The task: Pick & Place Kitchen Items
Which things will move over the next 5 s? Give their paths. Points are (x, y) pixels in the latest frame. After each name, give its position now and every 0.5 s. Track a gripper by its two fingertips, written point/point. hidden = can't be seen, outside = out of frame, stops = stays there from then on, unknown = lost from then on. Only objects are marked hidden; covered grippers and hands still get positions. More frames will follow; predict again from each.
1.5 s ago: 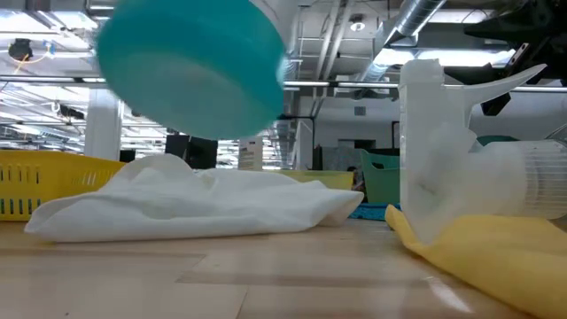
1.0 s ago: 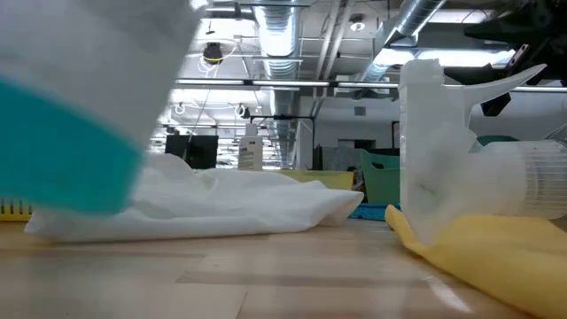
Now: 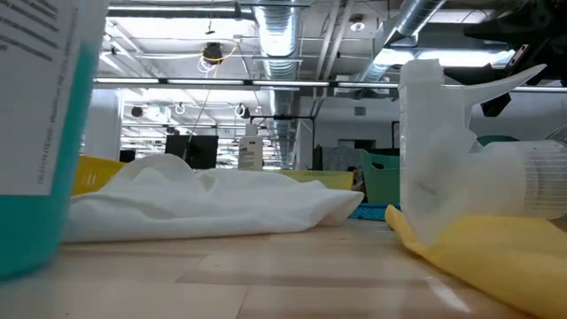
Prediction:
spray bottle with teal liquid: (22, 102) (45, 103) (68, 104) (83, 105) stops
white paper towel: (193, 204) (201, 203) (209, 202) stops

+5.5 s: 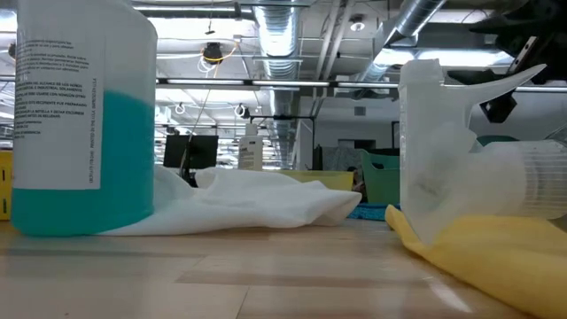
spray bottle with teal liquid: (84, 105) (84, 105) (84, 105) (84, 105) (84, 105) (83, 105) (82, 105) (81, 98) (162, 57) (284, 27) (285, 58)
white paper towel: (213, 202) (213, 202) (213, 202) (213, 202) (213, 202) (213, 202) (213, 202) (220, 203) (229, 205) stops

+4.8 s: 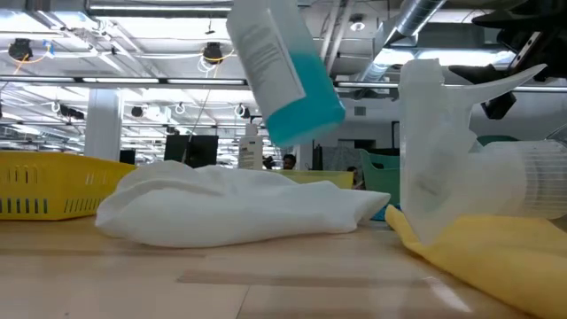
spray bottle with teal liquid: (278, 53) (295, 65) (287, 102) (274, 120) (262, 130) (253, 134) (250, 137) (252, 141) stops
robot's left gripper: outside outside (275, 18)/(275, 17) (274, 44)/(274, 43) (264, 48)/(265, 47) (260, 51)/(260, 50) (259, 53)/(261, 50) (252, 41)/(258, 34) outside outside outside
robot's right gripper: (471, 26)/(449, 69) (468, 25)/(447, 67) (459, 16)/(440, 56) (455, 18)/(436, 56) (456, 17)/(436, 56) (456, 18)/(436, 56) (456, 17)/(436, 56) (458, 16)/(437, 55) (458, 16)/(437, 55) (458, 16)/(437, 55) (457, 23)/(436, 61)

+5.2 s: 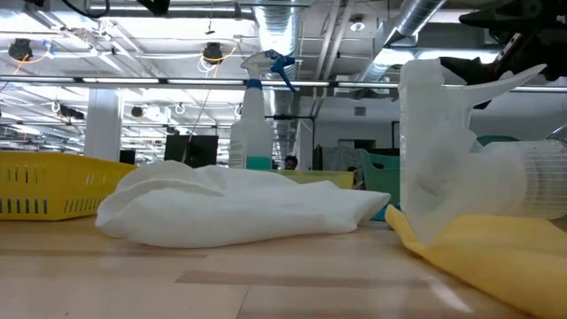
white paper towel: (227, 205) (227, 205) (227, 205) (227, 205) (227, 205) (229, 206) (256, 207) (268, 201) (283, 160) (298, 119) (309, 95)
robot's left gripper: outside outside outside (263, 54)/(263, 43) (279, 161)/(276, 161) (257, 187)/(249, 189) (258, 223)/(251, 228) (249, 231)/(248, 232) (282, 146)/(282, 146) (317, 21)/(317, 20) (317, 49)/(317, 49)
robot's right gripper: (457, 23)/(436, 61) (456, 28)/(436, 65) outside/(448, 39) outside/(448, 37) outside/(448, 37) outside/(449, 36) outside/(449, 35) outside/(450, 32) outside/(451, 31) outside/(457, 14) outside

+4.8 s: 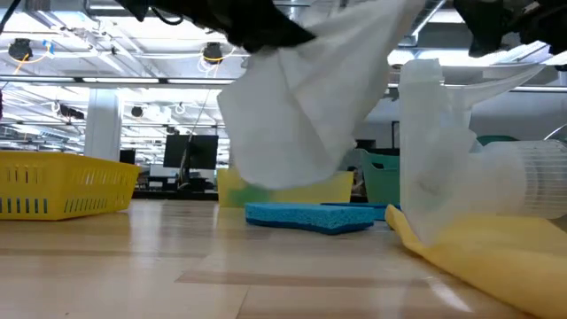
white paper towel: (307, 94) (309, 98) (307, 96) (312, 74) (318, 49) (322, 37) (325, 41) (330, 48) (338, 50) (356, 51) (382, 49)
robot's left gripper: (316, 45)/(316, 45) (314, 55)/(314, 55) (315, 48)/(315, 48) (320, 17)/(320, 17) outside outside outside (311, 4)/outside (273, 3)/outside (242, 22)/(237, 13) (232, 32)/(228, 26)
robot's right gripper: outside/(453, 0) outside outside/(347, 20) (340, 10)/(336, 34) (340, 4)/(336, 31) outside/(332, 15) outside/(335, 0) (341, 8)/(341, 8) (350, 3)/(350, 4) (367, 27)/(367, 28) (396, 33)/(396, 34)

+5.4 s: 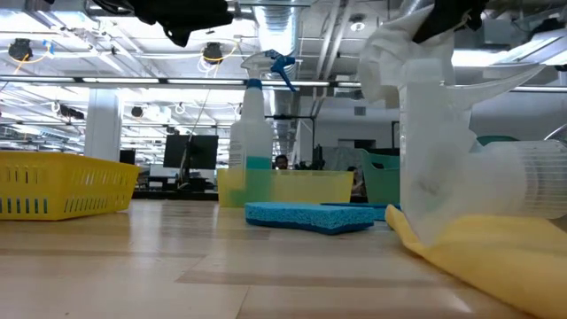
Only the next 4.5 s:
white paper towel: (407, 60) (416, 69) (426, 88) (436, 106) (442, 125) (445, 137) hidden hidden hidden hidden
robot's left gripper: (237, 21)/(233, 11) (235, 41)/(231, 34) (236, 51)/(234, 46) (236, 52)/(234, 47) (236, 53)/(233, 47) (236, 54)/(233, 48) (234, 58)/(231, 52) stops
robot's right gripper: (415, 43)/(415, 43) (423, 54)/(423, 54) (417, 67)/(418, 67) (428, 93)/(428, 93) (437, 99)/(437, 99) (435, 126)/(435, 126) (436, 148)/(437, 148) (441, 168)/(442, 168) (447, 188)/(447, 188) (447, 201)/(447, 201)

